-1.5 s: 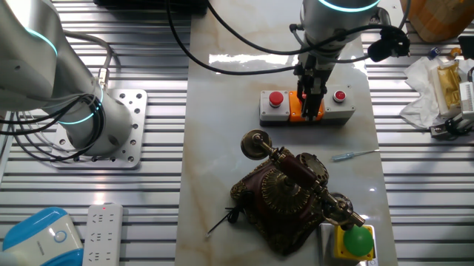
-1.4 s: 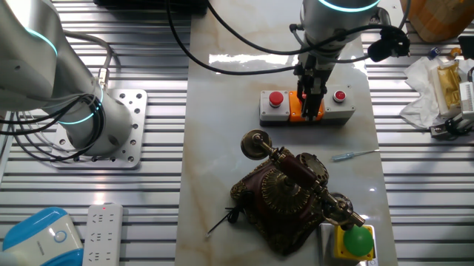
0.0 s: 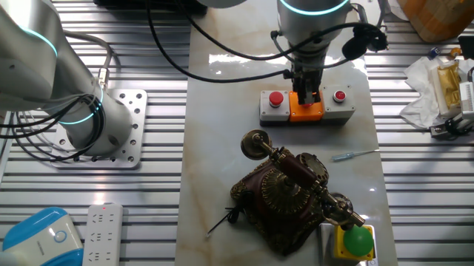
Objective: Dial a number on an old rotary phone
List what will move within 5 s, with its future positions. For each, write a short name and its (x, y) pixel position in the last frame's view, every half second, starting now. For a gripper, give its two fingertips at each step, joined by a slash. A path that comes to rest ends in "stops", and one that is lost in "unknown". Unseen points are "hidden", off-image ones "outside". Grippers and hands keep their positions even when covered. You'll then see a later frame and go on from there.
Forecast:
gripper: (304, 97)/(304, 97) (305, 101)/(305, 101) (303, 106)/(303, 106) (307, 114)/(307, 114) (316, 124)/(316, 124) (327, 131)/(327, 131) (337, 139)/(337, 139) (342, 139)/(343, 144) (346, 137)/(348, 144) stops

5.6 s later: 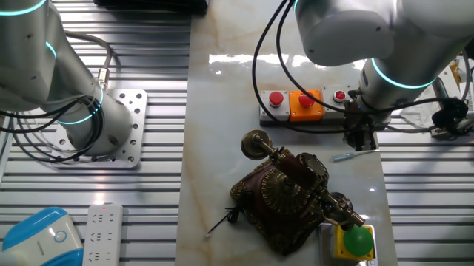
gripper: (348, 140)/(348, 141) (348, 140)/(348, 141) (348, 140)/(348, 140) (347, 139)/(348, 142) (347, 138)/(349, 145) (352, 145)/(354, 153) (367, 148)/(369, 155) (370, 152)/(370, 152) (368, 149)/(370, 156) stops

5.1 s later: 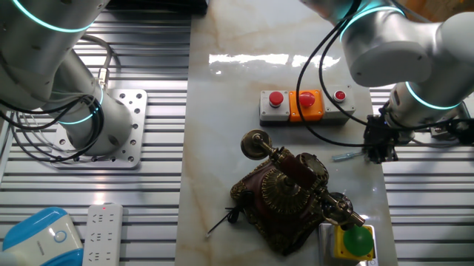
small clear-handled screwdriver: (353, 154) (353, 155) (353, 155) (353, 152) (352, 149) (350, 146) (344, 144) (338, 142) (335, 141) stops
gripper: (367, 150)/(368, 157) (367, 153)/(367, 154) (367, 153)/(367, 154) (368, 153)/(368, 153) (369, 149)/(369, 150) (365, 144)/(365, 145) (359, 141)/(360, 141) (353, 140)/(353, 140) (348, 139)/(348, 140) stops

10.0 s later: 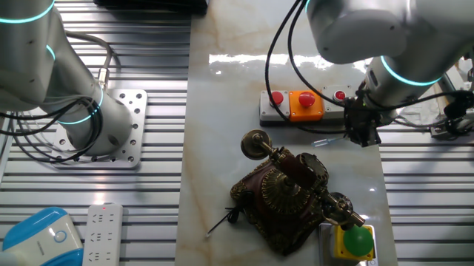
small clear-handled screwdriver: (335, 140) (330, 134) (323, 138) (316, 141) (318, 145) (319, 149) (321, 150) (323, 152) (328, 155) (333, 157) (336, 156)
gripper: (348, 135)/(348, 136) (345, 132)/(346, 133) (340, 133)/(340, 133) (331, 137)/(332, 138) (333, 141)/(334, 141) (335, 140)/(335, 140) (338, 141)/(338, 141) (339, 141)/(339, 142) (344, 145)/(345, 146) (354, 142)/(354, 142) (357, 141)/(358, 141)

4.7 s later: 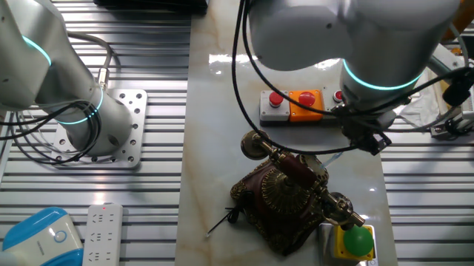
small clear-handled screwdriver: (335, 157) (336, 156) (338, 155) (337, 156) (336, 158) (333, 159) (329, 161) (325, 163) (321, 164) (318, 166) (316, 166)
gripper: (355, 142)/(356, 142) (358, 141)/(358, 141) (358, 140)/(358, 140) (358, 141)/(359, 141) (359, 142)/(360, 142) (359, 142)/(359, 142) (355, 143)/(355, 144) (352, 144)/(352, 145) (350, 144)/(350, 144) (347, 146)/(347, 146) (344, 147)/(345, 148)

